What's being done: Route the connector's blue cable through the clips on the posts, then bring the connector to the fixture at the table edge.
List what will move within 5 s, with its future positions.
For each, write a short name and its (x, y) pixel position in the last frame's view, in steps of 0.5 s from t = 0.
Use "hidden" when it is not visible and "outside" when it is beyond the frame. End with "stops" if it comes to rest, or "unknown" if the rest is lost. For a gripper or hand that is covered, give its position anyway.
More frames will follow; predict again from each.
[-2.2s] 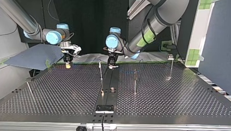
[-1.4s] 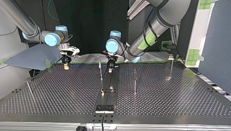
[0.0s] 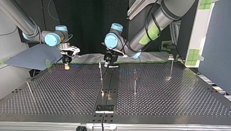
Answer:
robot's left gripper: (107, 64) (104, 59) (103, 58) (103, 58) (104, 58) (107, 59) (111, 58) (114, 52) (117, 48) (121, 43) (127, 36)

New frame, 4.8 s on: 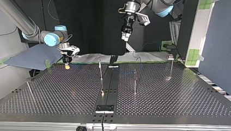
black connector: (69, 66) (69, 66) (68, 66) (64, 68) (55, 70) (45, 72) (36, 71) (29, 71) (27, 71) (29, 73) (30, 75)
thin blue cable: (121, 71) (121, 71) (120, 70) (118, 69) (113, 68) (108, 66) (104, 65) (101, 64) stops
robot's left gripper: (125, 39) (130, 31) (131, 30) (132, 31) (132, 31) (132, 31) (133, 32) (134, 32) (134, 33) stops
robot's right gripper: (69, 66) (69, 66) (69, 66) (63, 68) (55, 70) (44, 73) (35, 70) (27, 71) (26, 71) (26, 74) (29, 77)

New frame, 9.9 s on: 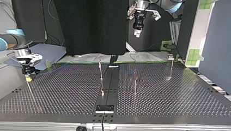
robot's right gripper: (31, 78) (31, 78) (31, 79) (31, 78) (31, 78) (30, 78) (30, 78) (28, 78) (26, 78) (22, 76) (20, 72)

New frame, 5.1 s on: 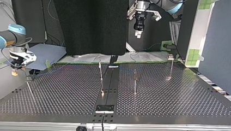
robot's left gripper: (138, 36) (137, 36) (137, 36) (137, 37) (138, 38) (139, 38) (139, 39) (141, 39) (145, 38) stops
robot's right gripper: (18, 71) (19, 71) (28, 69) (45, 64) (62, 63) (75, 59) (85, 54) (92, 45) (100, 40) (98, 43) (103, 42)

